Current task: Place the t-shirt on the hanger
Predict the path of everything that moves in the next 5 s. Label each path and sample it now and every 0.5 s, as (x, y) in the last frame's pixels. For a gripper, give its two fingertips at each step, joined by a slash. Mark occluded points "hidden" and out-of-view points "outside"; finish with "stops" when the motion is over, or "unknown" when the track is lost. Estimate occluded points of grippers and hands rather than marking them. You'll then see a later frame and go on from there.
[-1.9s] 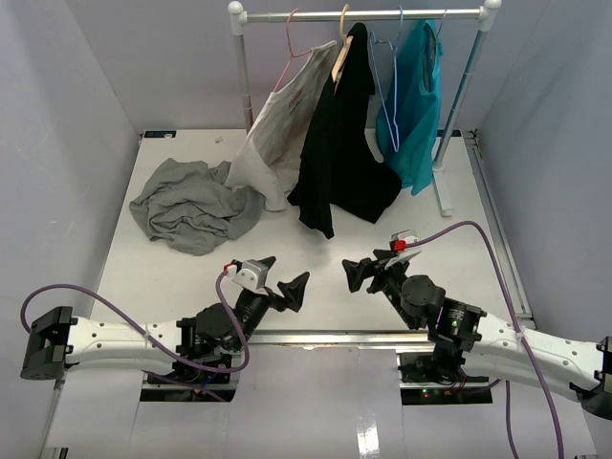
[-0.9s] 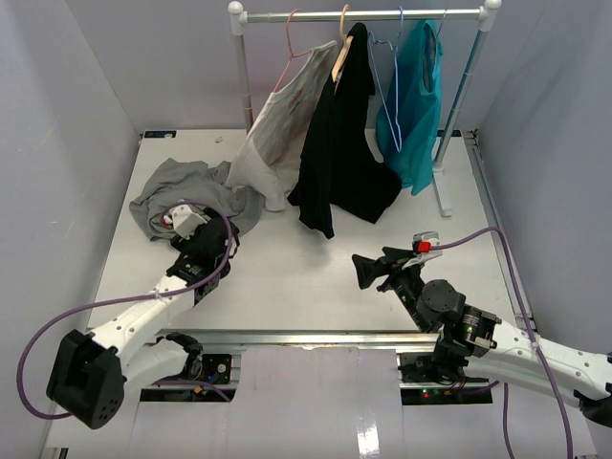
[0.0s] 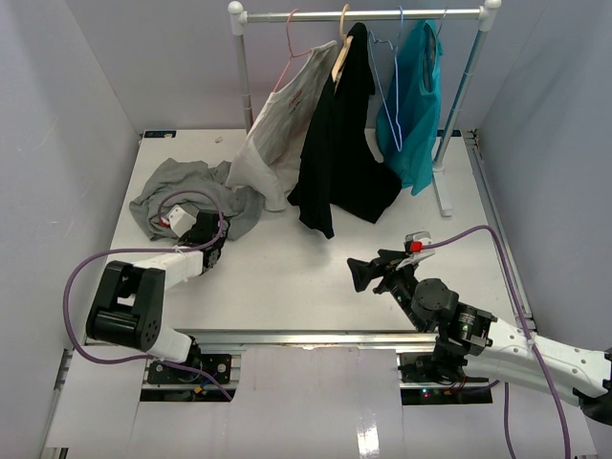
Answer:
grey t-shirt: (194, 205) (205, 217) (253, 265) (264, 270) (268, 271) (279, 266) (281, 264) (281, 264) (282, 263) (285, 265) (288, 266)
robot's left gripper: (209, 243)/(210, 242) (253, 242)/(253, 242) (328, 278)/(328, 278) (308, 272)/(328, 275) (248, 261)/(268, 255) (268, 237)/(268, 237) (270, 209)/(270, 209) (274, 210)/(274, 210) (267, 215)/(267, 215) (267, 216)/(267, 216) (272, 229)/(298, 230)
robot's right gripper: (349, 258)/(378, 250) (348, 260)/(377, 250) (346, 262)/(375, 251) (346, 261)/(375, 251) (346, 262)/(375, 251) (343, 263)/(372, 253) (330, 273)/(358, 259) (317, 287)/(343, 270) (318, 284)/(335, 274) (336, 267)/(336, 267) (337, 276)/(337, 276)

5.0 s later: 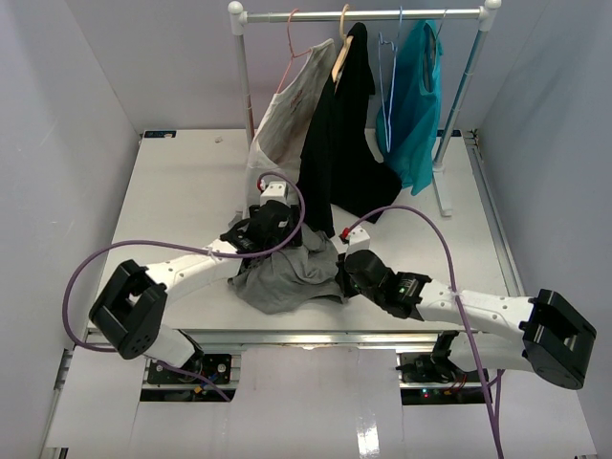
grey t-shirt: (288, 266) (285, 262) (282, 258) (292, 267) (305, 278) (307, 285) stops
robot's left gripper: (272, 229)/(298, 230) (272, 254)/(296, 261) (290, 278)/(313, 289) (298, 280)/(302, 281) (289, 268)/(289, 268) (288, 276)/(290, 276) (282, 270)/(298, 274) (275, 264)/(294, 268) (285, 256)/(303, 262) (292, 257)/(309, 266) (299, 257)/(318, 268)
robot's right gripper: (337, 277)/(337, 276) (338, 239)/(338, 239) (331, 234)/(331, 234) (336, 236)/(336, 236) (361, 249)/(362, 249) (342, 248)/(358, 248) (340, 250)/(357, 247) (338, 270)/(355, 264) (349, 264)/(350, 264) (341, 237)/(342, 237) (338, 233)/(338, 233)

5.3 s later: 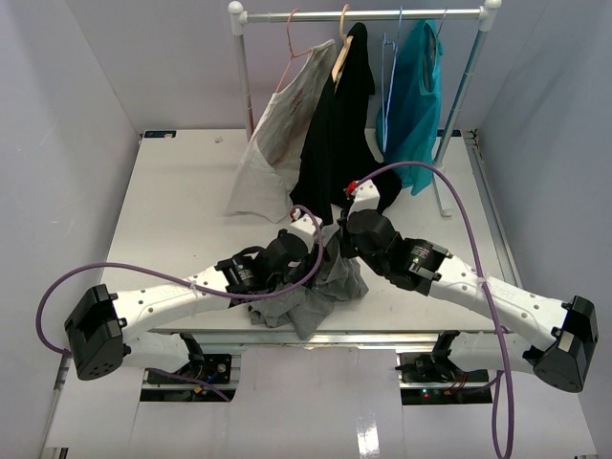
light blue wire hanger: (388, 79) (388, 79) (388, 79) (388, 79) (388, 79) (388, 79) (386, 77) (392, 69) (395, 90) (382, 177) (385, 230)
robot's left gripper: (298, 258)/(319, 268) (293, 259)/(298, 261) (292, 259)/(292, 259) (282, 264)/(282, 264) (283, 260)/(283, 260) (285, 262)/(285, 262) (286, 264)/(286, 264) (286, 265)/(286, 265) (287, 265)/(287, 265) (294, 257)/(294, 257) (292, 246)/(292, 246)
robot's right gripper: (338, 233)/(339, 233) (347, 241)/(348, 241) (351, 251)/(351, 251) (337, 240)/(356, 235) (368, 132)/(391, 134) (374, 111)/(396, 111) (385, 113)/(391, 113) (395, 99)/(396, 99) (409, 115)/(410, 115) (395, 219)/(396, 219) (404, 271)/(404, 271)

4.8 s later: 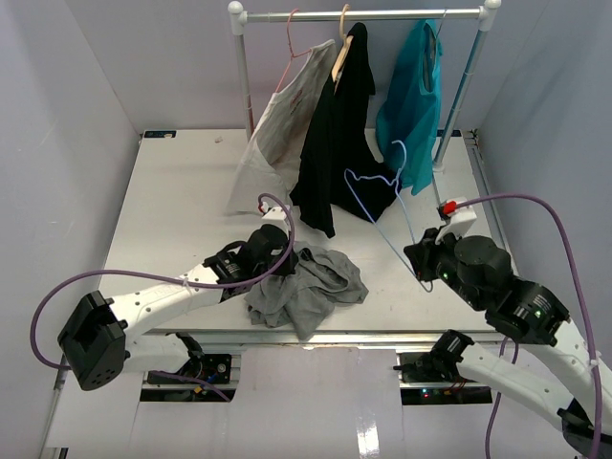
grey t-shirt: (305, 288) (304, 284) (303, 284) (303, 283) (298, 280) (294, 276) (293, 272) (282, 279) (284, 287) (283, 291) (282, 297)
light blue wire hanger: (390, 214) (377, 253) (363, 272) (352, 279) (334, 272) (329, 263) (332, 261) (329, 272) (326, 284) (323, 289) (317, 283)
robot's left gripper: (296, 257)/(296, 257) (287, 242)/(287, 242) (286, 240)/(286, 240) (290, 240)/(290, 240) (307, 237)/(307, 237) (307, 230)/(314, 234) (271, 218)/(289, 229) (260, 204)/(274, 227) (286, 241)/(291, 264) (299, 276)/(299, 276) (296, 281)/(296, 281)
robot's right gripper: (405, 248)/(406, 248) (410, 288)/(411, 287) (401, 305)/(402, 305) (385, 306)/(385, 306) (358, 297)/(358, 296) (342, 285)/(342, 285) (350, 283)/(350, 283) (352, 297)/(352, 296) (351, 305)/(351, 305) (349, 310)/(349, 310) (353, 298)/(358, 282)

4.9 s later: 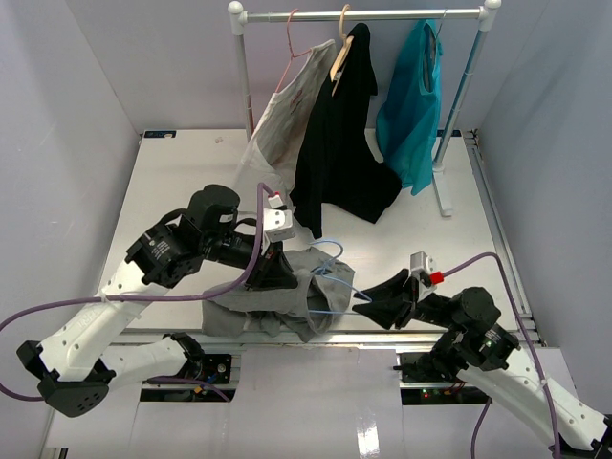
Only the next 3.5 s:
light blue wire hanger: (318, 286) (314, 263) (306, 249) (304, 242) (306, 244) (309, 254) (307, 256) (304, 256)
robot's left gripper: (298, 283)/(298, 283) (291, 271)/(291, 271) (281, 257)/(281, 257) (279, 253)/(280, 253) (281, 254)/(281, 254) (283, 268)/(283, 268) (274, 274)/(275, 274) (271, 273)/(272, 273)
robot's right gripper: (352, 305)/(354, 293) (361, 271)/(378, 252) (343, 262)/(358, 251) (313, 289)/(327, 276) (313, 285)/(324, 278) (346, 260)/(346, 260) (371, 245)/(372, 245) (371, 234)/(372, 234)

